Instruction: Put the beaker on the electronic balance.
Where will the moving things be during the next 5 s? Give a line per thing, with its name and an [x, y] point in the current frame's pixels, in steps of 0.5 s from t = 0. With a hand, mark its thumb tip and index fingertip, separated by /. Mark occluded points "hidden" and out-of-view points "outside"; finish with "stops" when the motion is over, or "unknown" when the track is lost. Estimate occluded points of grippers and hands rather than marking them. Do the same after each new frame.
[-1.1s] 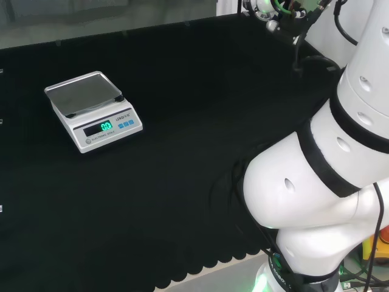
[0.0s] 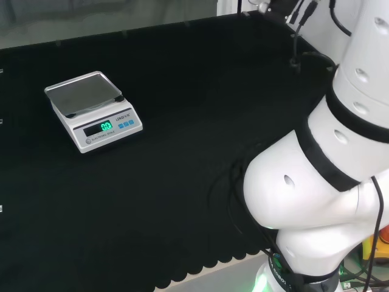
clear glass beaker: hidden [224, 1] [174, 10] [151, 24] [129, 37] [106, 50] [100, 59] [94, 67] [92, 72] [91, 76] [91, 78]
five-fingered robot hand: outside [208, 3]/[219, 0] [157, 19]/[170, 2] [136, 33]/[147, 15] [114, 47]/[124, 28] [92, 61]/[100, 40] [87, 70]/[95, 48] [81, 79]/[89, 57] [79, 86]/[87, 64] [78, 90]/[86, 68] [78, 91]/[86, 70]

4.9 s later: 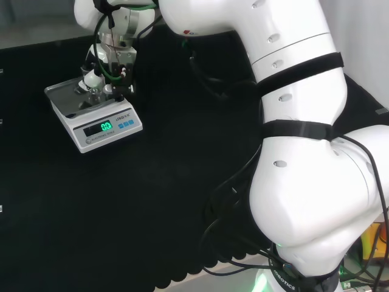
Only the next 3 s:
five-fingered robot hand: [78, 91]/[86, 69] [78, 92]/[87, 71] [80, 92]/[88, 70] [72, 76]/[86, 52] [88, 50]/[104, 32] [111, 22]/[127, 12] [125, 5]/[141, 0]

